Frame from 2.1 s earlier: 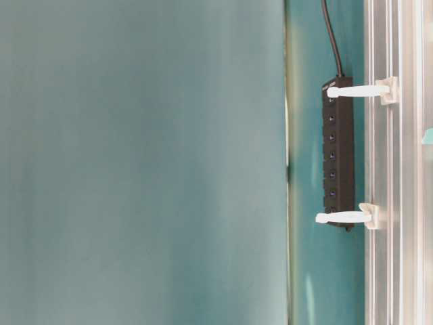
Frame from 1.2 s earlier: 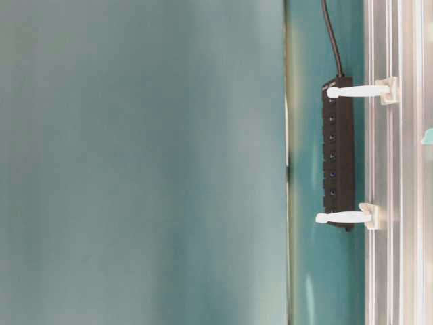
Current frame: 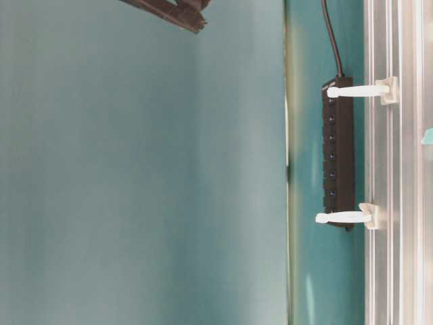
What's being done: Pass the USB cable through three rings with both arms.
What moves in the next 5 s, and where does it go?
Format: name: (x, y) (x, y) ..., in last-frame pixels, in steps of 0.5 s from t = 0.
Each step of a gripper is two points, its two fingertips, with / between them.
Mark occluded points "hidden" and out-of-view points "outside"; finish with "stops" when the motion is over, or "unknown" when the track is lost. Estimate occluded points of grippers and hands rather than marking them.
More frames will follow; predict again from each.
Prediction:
right gripper: (202, 28)/(208, 3) (214, 32)/(225, 5) (245, 36)/(265, 9) (288, 48)/(318, 19) (341, 50)/(387, 22) (387, 50)/(432, 20) (409, 54)/(432, 32) (432, 58)/(432, 45) (432, 61)/(432, 50) (432, 70)/(432, 61) (432, 72)/(432, 65)

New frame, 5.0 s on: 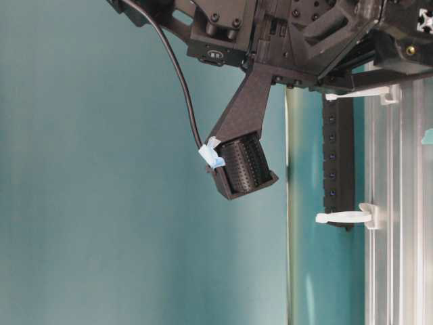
black USB cable: hidden hidden hidden hidden hidden hidden (246, 19) (231, 11) hidden hidden (340, 9)
right gripper: (432, 72)/(432, 65) (432, 74)/(432, 70) (432, 76)/(432, 73) (432, 76)/(432, 73) (432, 62)/(432, 60) outside outside outside outside outside outside

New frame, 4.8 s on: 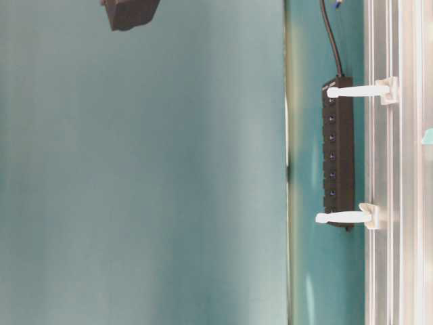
black USB cable: (338, 3) (345, 19) (353, 34) (364, 48) (366, 61) (367, 69) (365, 74) (363, 77) stops
right gripper: outside outside (364, 5)/(369, 2) (371, 21)/(377, 17) (373, 45)/(378, 42) (376, 60)/(381, 57) (374, 71)/(379, 67) (371, 80)/(377, 75) (370, 82)/(375, 79) stops
left gripper: outside outside outside outside outside outside outside (223, 215)/(240, 221) (298, 166)/(327, 163) (341, 135)/(373, 124) (354, 125)/(387, 112)

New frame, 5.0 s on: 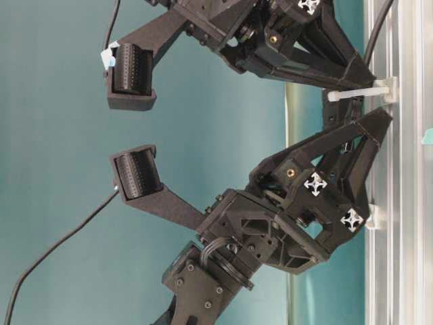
black USB cable: (362, 79) (361, 79) (361, 79) (368, 85) (355, 92) (336, 99) (334, 102) (334, 102) (334, 102) (335, 98) (336, 95)
right gripper: (369, 85)/(374, 81) (369, 85)/(374, 81) (365, 72)/(380, 68) (354, 64)/(395, 50) (321, 96)/(363, 86) (282, 138)/(317, 136) (273, 160)/(310, 160) (281, 174)/(310, 174) (289, 180)/(298, 179) (299, 167)/(306, 165) (308, 153)/(314, 152)
left gripper: (354, 125)/(387, 112) (360, 118)/(378, 114) (362, 117)/(375, 114) (365, 137)/(379, 135) (325, 160)/(337, 159) (272, 181)/(282, 183) (277, 187)/(284, 189) (277, 187)/(284, 189) (276, 194)/(284, 197) (268, 232)/(278, 239) (261, 269)/(272, 281)

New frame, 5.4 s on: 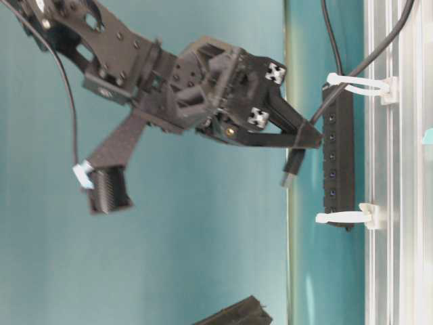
black USB cable: (336, 92) (356, 99) (365, 104) (366, 106) (364, 110) (363, 115) (364, 119) (365, 123) (365, 129) (363, 133) (364, 133)
right gripper: (315, 142)/(321, 141) (348, 152)/(353, 150) (364, 162)/(369, 161) (366, 167)/(371, 165) (363, 174)/(368, 172) (361, 184)/(367, 183) (362, 192)/(368, 191) (364, 200)/(369, 198) (362, 209)/(368, 208) (358, 217)/(363, 216) (358, 216)/(364, 216)
left gripper: (254, 299)/(268, 316) outside outside outside outside outside outside outside (275, 301)/(291, 313) (293, 281)/(314, 289) (310, 265)/(335, 270)

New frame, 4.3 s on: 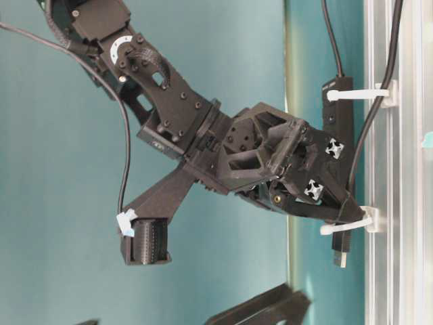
black USB cable: (363, 133) (364, 133) (364, 133) (364, 133) (364, 133) (365, 133) (366, 132) (370, 137) (374, 143) (374, 147) (374, 153)
aluminium rail with white rings: (399, 165) (399, 165) (399, 165) (399, 165) (399, 165) (399, 165) (399, 165) (399, 170) (400, 179) (401, 183) (401, 183)
right gripper: (358, 217)/(363, 217) (358, 217)/(364, 216) (358, 216)/(364, 215) (359, 215)/(364, 215) (359, 214)/(364, 214) (359, 213)/(365, 211) (353, 206)/(373, 205) (338, 191)/(399, 192) (331, 193)/(389, 196) (325, 197)/(381, 200) (319, 204)/(374, 209)
left gripper: (287, 286)/(306, 296) (304, 271)/(327, 277) (320, 255)/(349, 258) (337, 240)/(370, 239) (342, 235)/(365, 236) (348, 231)/(358, 232) (345, 230)/(354, 232) (334, 250)/(343, 252) (331, 272)/(340, 275) (343, 280)/(353, 282) (347, 296)/(360, 298)

